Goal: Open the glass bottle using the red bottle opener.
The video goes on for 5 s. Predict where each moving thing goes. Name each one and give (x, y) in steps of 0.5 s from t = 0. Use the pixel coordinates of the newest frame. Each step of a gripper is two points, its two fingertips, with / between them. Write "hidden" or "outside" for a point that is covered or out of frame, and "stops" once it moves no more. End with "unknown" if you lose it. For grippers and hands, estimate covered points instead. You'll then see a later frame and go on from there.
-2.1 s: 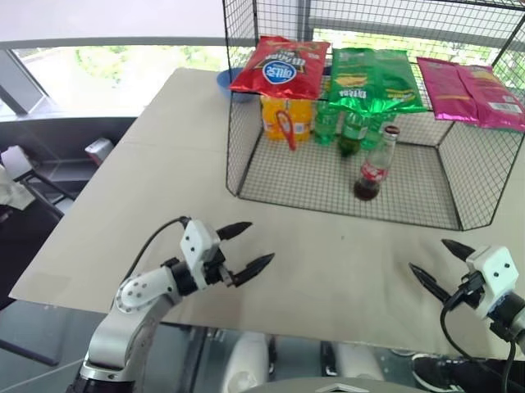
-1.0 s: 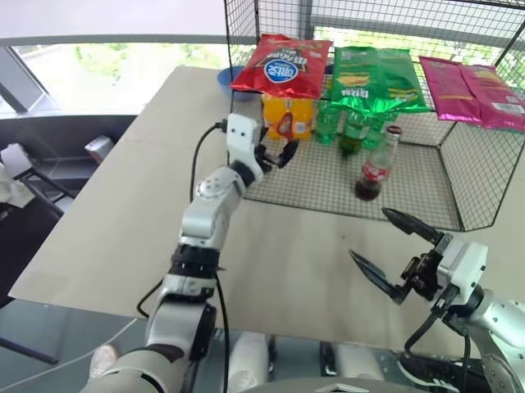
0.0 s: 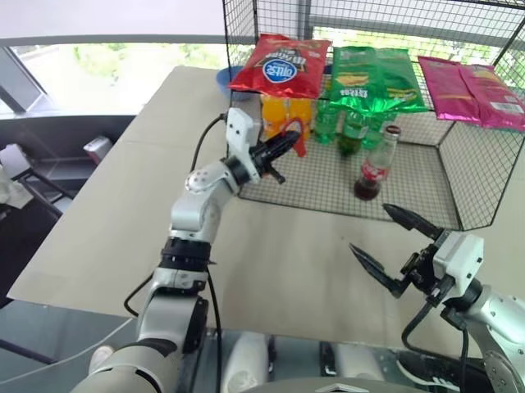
red bottle opener: (295, 135) (316, 177) (311, 181) (321, 181) (384, 186) (421, 206) (429, 204) (424, 202) (406, 198) (378, 190) (365, 182)
glass cola bottle: (376, 165) (376, 165) (376, 165) (376, 165) (378, 165) (377, 165) (377, 165) (368, 168) (327, 200) (320, 211) (319, 208)
red bottle cap: (393, 130) (393, 130) (394, 130) (394, 130) (396, 130) (395, 129) (395, 128) (382, 131) (332, 164) (327, 180) (326, 175)
left gripper: (296, 131)/(299, 134) (317, 171)/(321, 174) (314, 176)/(317, 180) (312, 177)/(317, 187) (323, 167)/(337, 196) (360, 153)/(382, 181) (375, 146)/(395, 170) (369, 151)/(386, 169) (327, 184)/(340, 206) (320, 188)/(336, 224) (319, 189)/(332, 216)
right gripper: (382, 205)/(349, 243) (333, 188)/(311, 215) (322, 197)/(306, 215) (328, 203)/(317, 211) (385, 210)/(374, 213) (416, 228)/(404, 231) (421, 225)/(410, 227) (417, 223)/(406, 226) (404, 219)/(393, 222) (386, 205)/(373, 210) (376, 193)/(365, 199)

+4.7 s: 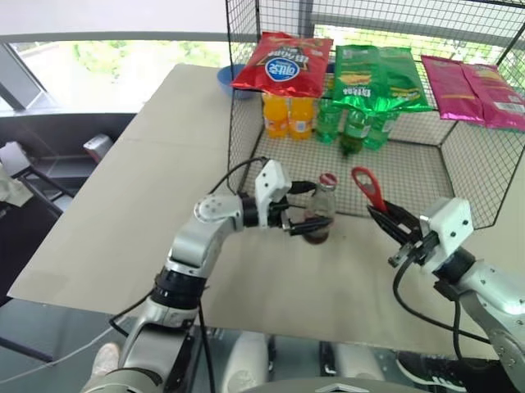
red bottle opener: (369, 187) (363, 179) (336, 176) (333, 178) (331, 179) (329, 179) (319, 185) (330, 181) (337, 179) (337, 192) (351, 182)
glass cola bottle: (321, 210) (318, 207) (318, 208) (317, 209) (316, 209) (316, 209) (311, 211) (314, 210) (316, 210) (310, 211) (310, 210)
red bottle cap: (328, 179) (325, 173) (322, 174) (319, 175) (317, 175) (316, 175) (307, 179) (316, 177) (322, 176) (305, 179) (305, 178)
left gripper: (317, 186)/(332, 220) (320, 191)/(332, 214) (319, 192)/(331, 214) (317, 192)/(330, 215) (317, 192)/(329, 215) (316, 192)/(329, 215) (325, 182)/(338, 216) (320, 177)/(336, 214) (316, 177)/(331, 214) (317, 183)/(329, 212) (326, 185)/(335, 210)
right gripper: (380, 200)/(367, 206) (374, 188)/(363, 194) (351, 174)/(344, 183) (351, 177)/(344, 188) (349, 179)/(342, 191) (345, 180)/(338, 192) (337, 183)/(331, 197) (348, 180)/(342, 194) (355, 178)/(350, 191) (354, 190)/(349, 203) (367, 183)/(360, 194)

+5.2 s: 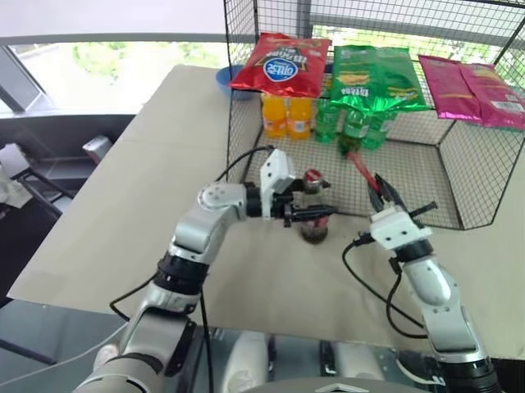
red bottle opener: (363, 170) (357, 167) (357, 165) (354, 169) (339, 180) (329, 184) (326, 185) (326, 184) (328, 185) (331, 178) (337, 135)
red bottle cap: (313, 176) (325, 181) (326, 181) (326, 180) (324, 181) (317, 181) (313, 182) (313, 181) (317, 182) (323, 179) hidden
left gripper: (331, 184)/(339, 210) (325, 178)/(339, 215) (320, 181)/(333, 219) (320, 186)/(333, 217) (321, 190)/(332, 216) (316, 190)/(328, 215) (312, 190)/(326, 215) (312, 190)/(326, 215) (314, 191)/(327, 215) (322, 192)/(334, 214) (326, 192)/(336, 215)
right gripper: (377, 174)/(367, 183) (371, 170)/(363, 181) (370, 168)/(362, 179) (367, 171)/(360, 183) (356, 181)/(349, 193) (346, 183)/(340, 196) (342, 183)/(336, 196) (341, 183)/(336, 196) (348, 179)/(345, 193) (349, 160)/(352, 174) (358, 125)/(358, 145)

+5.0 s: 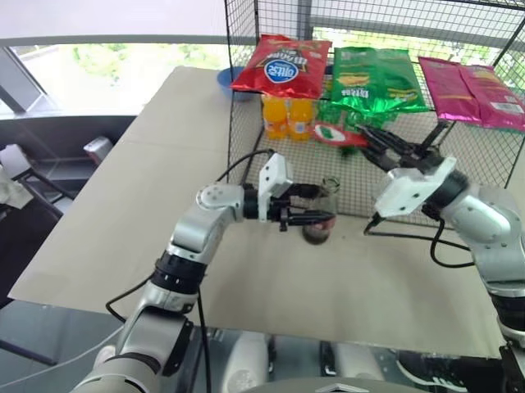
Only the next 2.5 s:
red bottle opener: (337, 135) (389, 161) (385, 223) (382, 244) stops
left gripper: (326, 192)/(336, 215) (326, 192)/(337, 215) (326, 191)/(337, 215) (326, 191)/(336, 215) (323, 190)/(335, 214) (319, 178)/(330, 218)
right gripper: (358, 125)/(358, 145) (399, 174)/(388, 180) (395, 236)/(375, 242) (387, 235)/(356, 250) (374, 202)/(341, 225) (371, 199)/(338, 221)

